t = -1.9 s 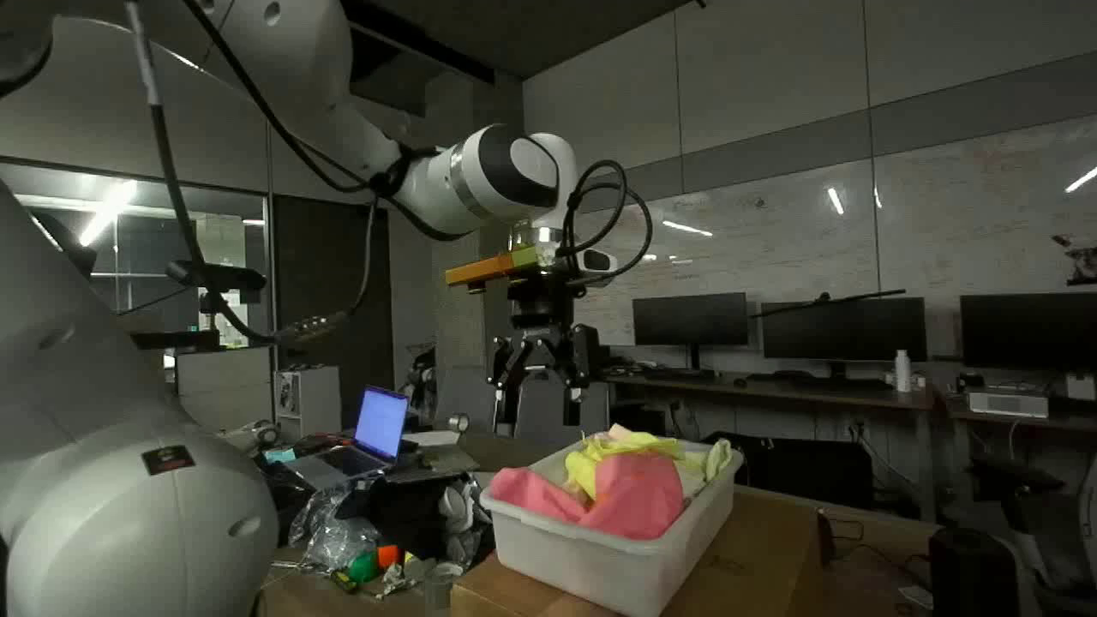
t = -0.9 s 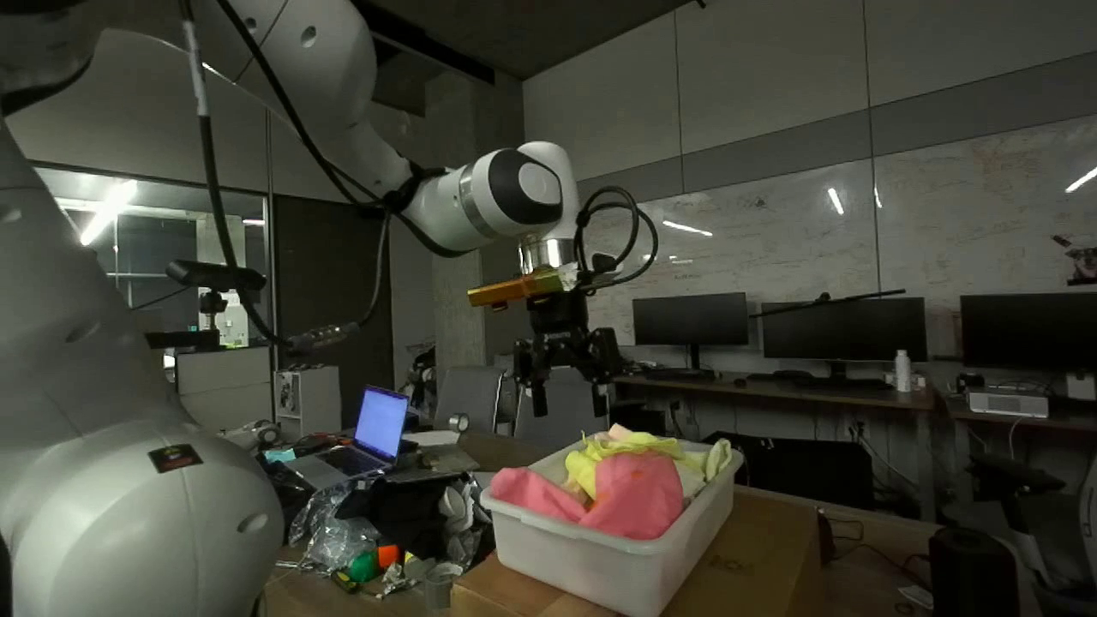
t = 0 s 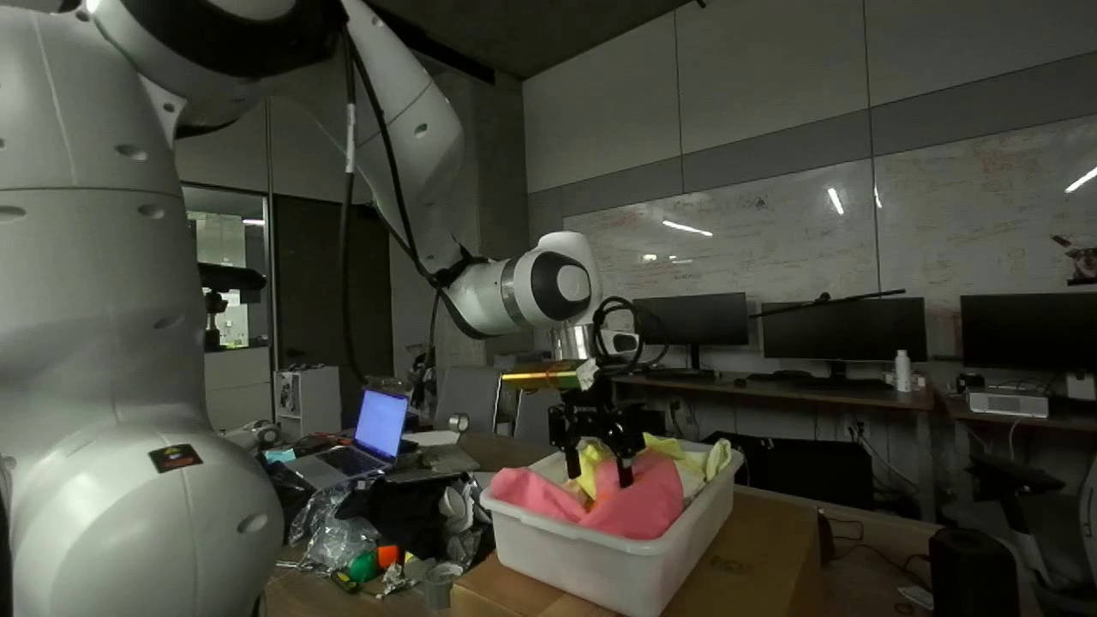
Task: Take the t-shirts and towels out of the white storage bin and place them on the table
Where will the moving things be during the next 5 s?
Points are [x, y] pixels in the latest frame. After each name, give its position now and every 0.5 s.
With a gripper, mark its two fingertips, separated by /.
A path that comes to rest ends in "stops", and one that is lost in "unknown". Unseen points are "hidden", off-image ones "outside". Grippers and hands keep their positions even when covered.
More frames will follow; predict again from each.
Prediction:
pink t-shirt: [603, 506] [603, 507] [603, 509] [602, 496] [601, 483] [596, 464] [578, 418] [559, 372] [502, 373] [438, 389] [394, 405]
gripper: [626, 483]/[577, 476] [657, 501]/[611, 492] [655, 511]/[623, 504] [645, 508]/[638, 507] [636, 496]/[631, 496] [615, 416]/[611, 417] [601, 320]/[597, 321] [576, 292]/[572, 294] [517, 305]/[513, 308] [451, 328]/[447, 330] [416, 352]/[410, 352]

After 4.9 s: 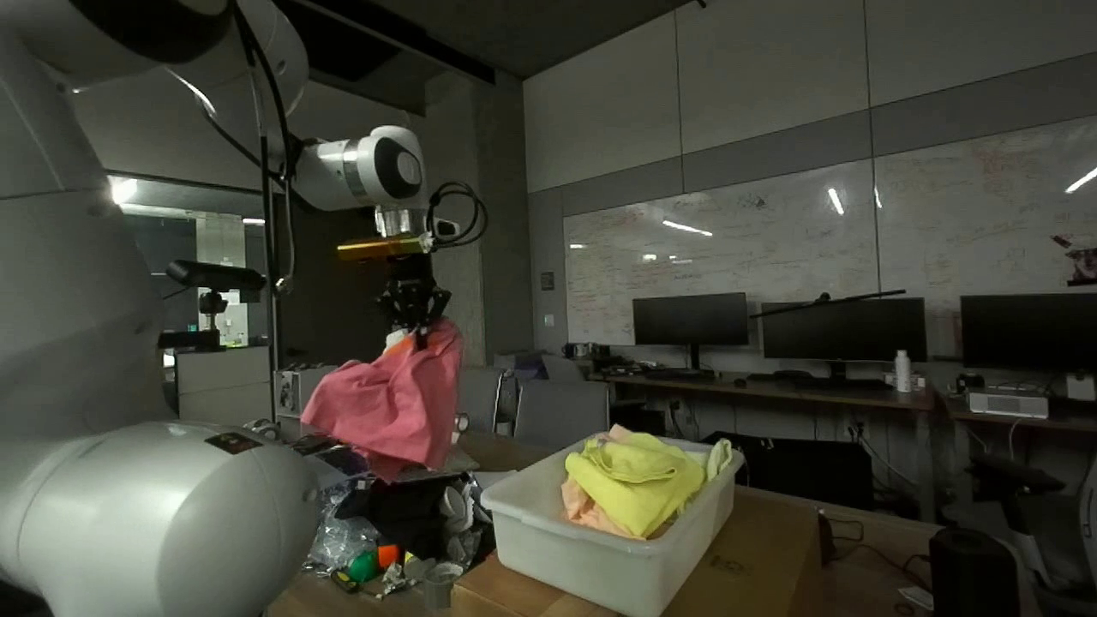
gripper: [424, 347]/[420, 347] [420, 358]/[392, 359] [500, 343]/[451, 357] [611, 357]/[562, 372] [634, 395]/[583, 400] [638, 437]/[585, 437] [633, 465]/[579, 460] [635, 484]/[580, 479] [643, 499]/[587, 493] [652, 502]/[596, 496] [645, 511]/[611, 507]

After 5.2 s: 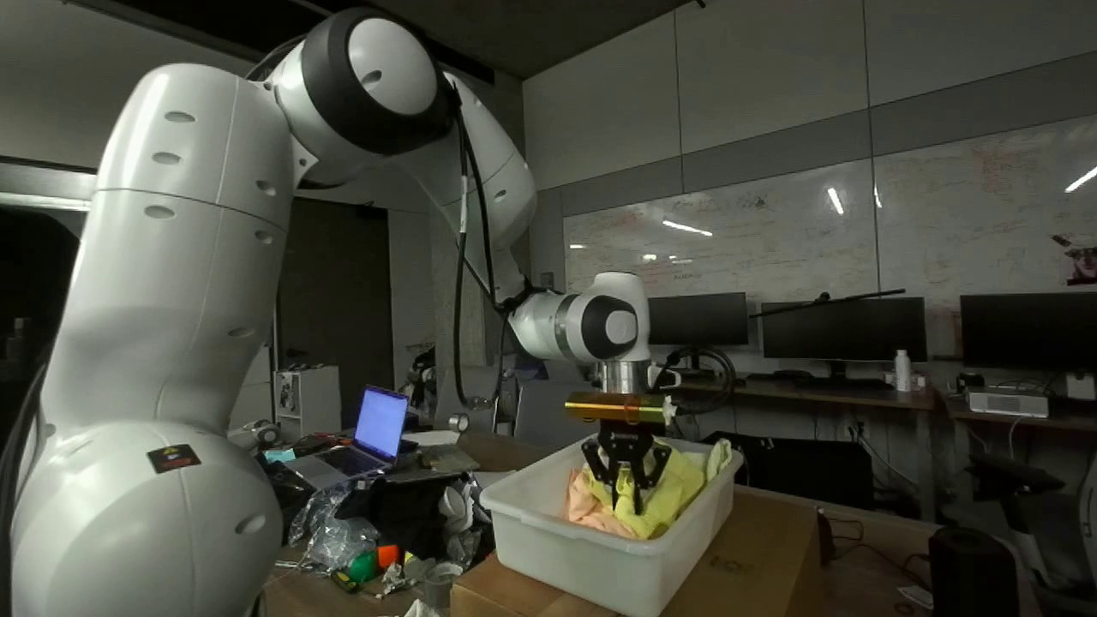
bright yellow towel: [644, 492] [644, 469] [632, 404] [607, 331] [580, 309] [502, 326] [428, 335] [403, 396] [404, 495] [405, 595] [405, 612]
peach t-shirt: [610, 504] [611, 497] [607, 476] [590, 448] [574, 439] [515, 445] [465, 454] hidden hidden hidden hidden
gripper: [639, 511]/[618, 508] [634, 489]/[624, 488] [617, 397]/[609, 397] [586, 322]/[578, 322] [570, 308]/[562, 308] [483, 331]/[475, 330] [417, 335]/[409, 333] [373, 340]/[364, 336] [369, 341]/[350, 333] [450, 354]/[406, 342] [548, 403]/[501, 389]

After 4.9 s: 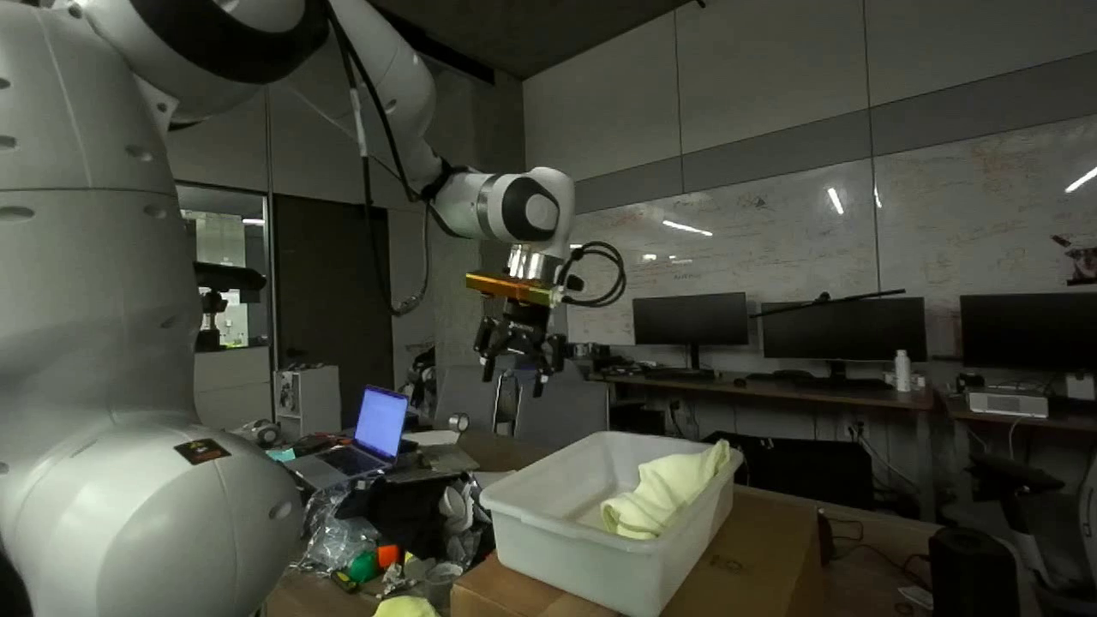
pale yellow-green towel: [665, 492] [665, 492] [665, 492] [665, 492] [665, 494] [668, 494] [671, 494] [674, 492] [686, 468] [643, 396] [593, 307]
gripper: [536, 396]/[489, 383] [605, 441]/[561, 423] [625, 479]/[583, 457] [652, 514]/[607, 498] [660, 529]/[615, 514] [670, 531]/[624, 517] [676, 541]/[645, 532] [664, 533]/[660, 532] [666, 470]/[662, 469] [627, 355]/[625, 355] [574, 256]/[571, 255]

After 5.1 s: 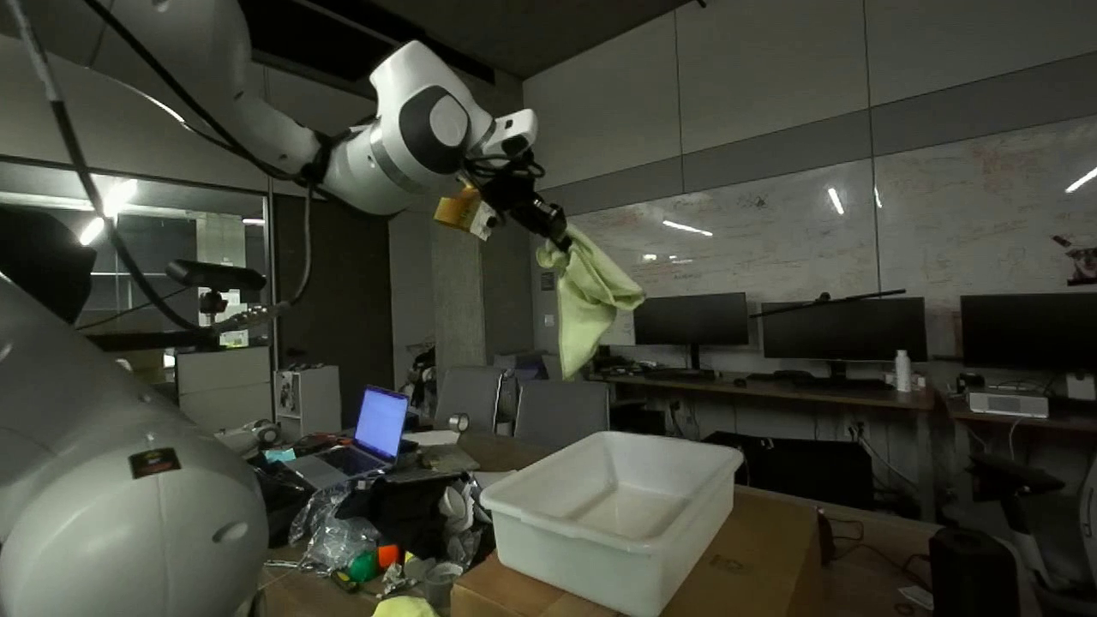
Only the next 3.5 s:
pale yellow-green towel: [586, 295] [533, 325] [477, 371] [445, 425] [434, 548] [428, 614] stops
gripper: [568, 249]/[566, 248] [518, 276]/[516, 276] [466, 321]/[463, 321] [446, 346]/[432, 347] [497, 350]/[453, 361] [555, 363]/[495, 384] [554, 368]/[489, 381] [564, 365]/[504, 370]

